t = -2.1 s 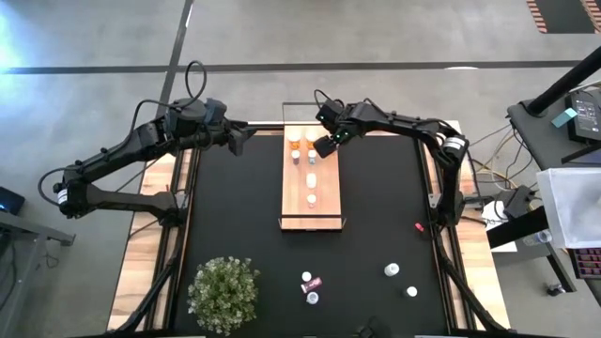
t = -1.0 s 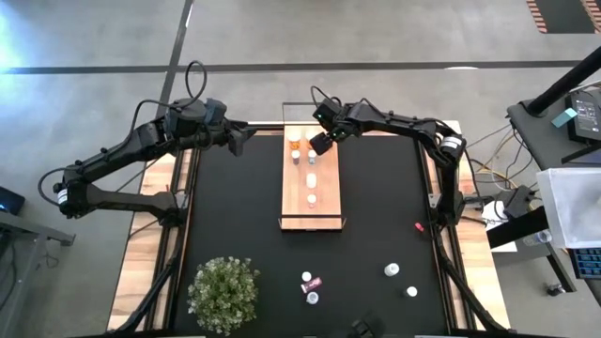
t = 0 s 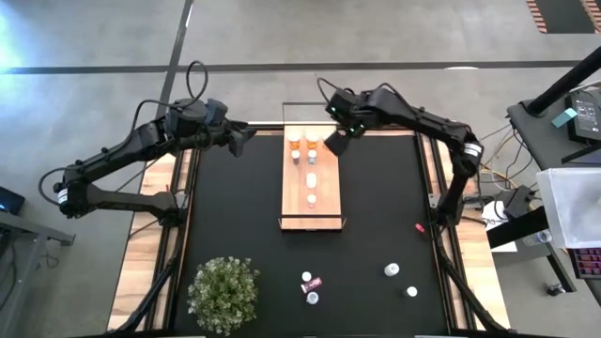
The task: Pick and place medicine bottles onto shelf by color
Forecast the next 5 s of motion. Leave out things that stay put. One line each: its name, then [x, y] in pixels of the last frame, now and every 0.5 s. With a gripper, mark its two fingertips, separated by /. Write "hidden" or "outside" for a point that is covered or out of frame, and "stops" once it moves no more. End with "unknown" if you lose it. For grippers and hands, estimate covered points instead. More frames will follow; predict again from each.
left gripper: [249, 123]/[257, 131] [254, 119]/[262, 127] [258, 115]/[266, 124] [265, 130]/[271, 139] [270, 143]/[275, 151] [271, 146]/[277, 153] [272, 147]/[278, 155] [275, 149]/[281, 157] [277, 148]/[283, 156] [278, 141]/[283, 149] [275, 121]/[279, 130]
right gripper: [334, 131]/[347, 146] [357, 172]/[368, 187] [380, 214]/[390, 228] [399, 253]/[407, 268] [409, 280]/[417, 295] [407, 283]/[415, 298] [406, 284]/[414, 298] [406, 286]/[412, 297] [410, 269]/[415, 277] [402, 230]/[407, 238] [387, 192]/[392, 200]

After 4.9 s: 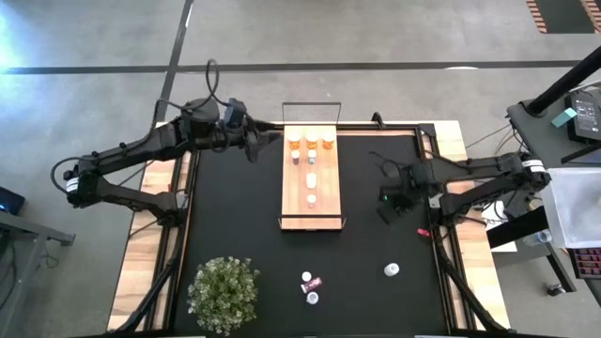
left gripper: [277, 126]/[281, 134] [267, 104]/[272, 113] [262, 100]/[269, 110] stops
right gripper: [391, 197]/[396, 205] [370, 173]/[376, 180] [350, 157]/[356, 164] [340, 154]/[345, 162] [330, 151]/[336, 159] [325, 152]/[331, 159] stops

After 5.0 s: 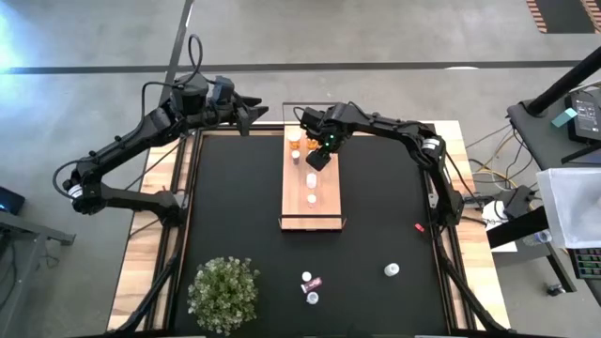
left gripper: [262, 100]/[269, 108] [261, 104]/[268, 112] [260, 108]/[267, 115] [263, 116]/[269, 123] [266, 131]/[271, 138] stops
right gripper: [322, 149]/[332, 162] [340, 153]/[351, 167] [361, 176]/[371, 189] [385, 238]/[394, 252] [399, 265]/[399, 282] [397, 265]/[394, 283] [391, 261]/[387, 279] [389, 264]/[385, 278] [388, 267]/[384, 280] [380, 240]/[379, 252] [370, 206]/[372, 217]

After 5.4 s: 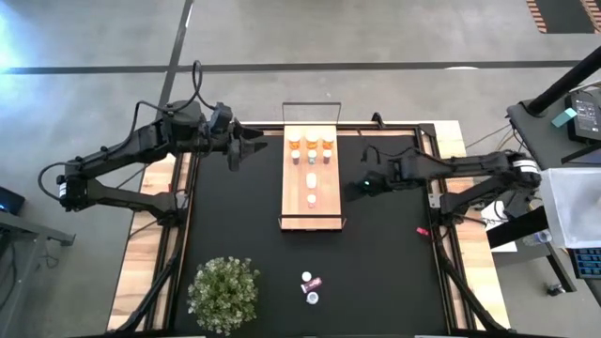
left gripper: [264, 132]/[268, 144] [264, 131]/[267, 143] [263, 130]/[266, 142] [263, 130]/[266, 142] [262, 130]/[266, 142] [262, 131]/[265, 143] [263, 142]/[264, 154] [268, 151]/[268, 164] [278, 154]/[278, 166] [284, 156]/[284, 166] [283, 156]/[284, 165]
right gripper: [362, 179]/[367, 189] [347, 178]/[353, 187] [333, 176]/[340, 186] [324, 175]/[332, 185] [323, 173]/[333, 186] [328, 174]/[338, 188] [332, 186]/[339, 202] [333, 214]/[339, 230] [336, 243]/[343, 261] [331, 259]/[336, 278] [314, 259]/[319, 276]

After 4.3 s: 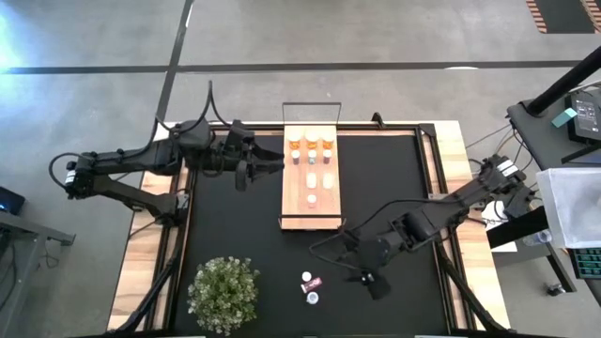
small pink bottle with white cap: [306, 276] [306, 276] [306, 276] [306, 276] [306, 276] [306, 276] [305, 274] [312, 256] [325, 228] [337, 199] [341, 197]
right gripper: [338, 259]/[345, 280] [319, 258]/[324, 276] [309, 262]/[316, 278] [303, 266]/[311, 281] [303, 269]/[310, 281] [302, 271]/[310, 281] [302, 270]/[309, 279] [309, 252]/[315, 261] [322, 224]/[326, 233] [335, 195]/[337, 206] [339, 193]/[340, 204]

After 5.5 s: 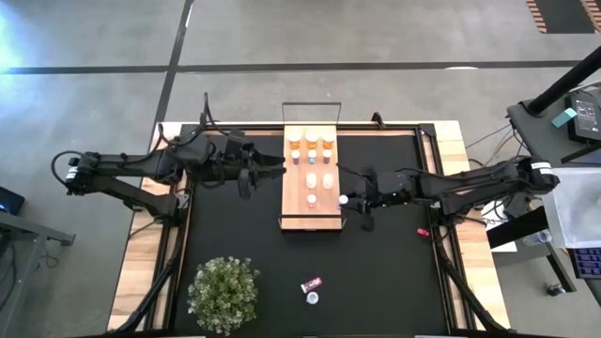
small pink bottle with white cap: [343, 201] [336, 203] [332, 204] stops
left gripper: [285, 159]/[286, 170] [285, 159]/[286, 171] [285, 160]/[286, 171] [285, 160]/[286, 171] [285, 160]/[286, 171] [285, 160]/[287, 171] [285, 160]/[287, 171] [286, 161]/[288, 171] [291, 166]/[292, 177] [314, 227]/[306, 241] [315, 266]/[306, 277]
right gripper: [341, 196]/[341, 207] [334, 199]/[333, 208] [331, 198]/[329, 208] [330, 197]/[328, 207] [329, 196]/[326, 207] [329, 196]/[326, 207] [329, 195]/[325, 207] [330, 194]/[327, 206] [354, 193]/[352, 204] [367, 199]/[364, 210] [369, 211]/[367, 222]

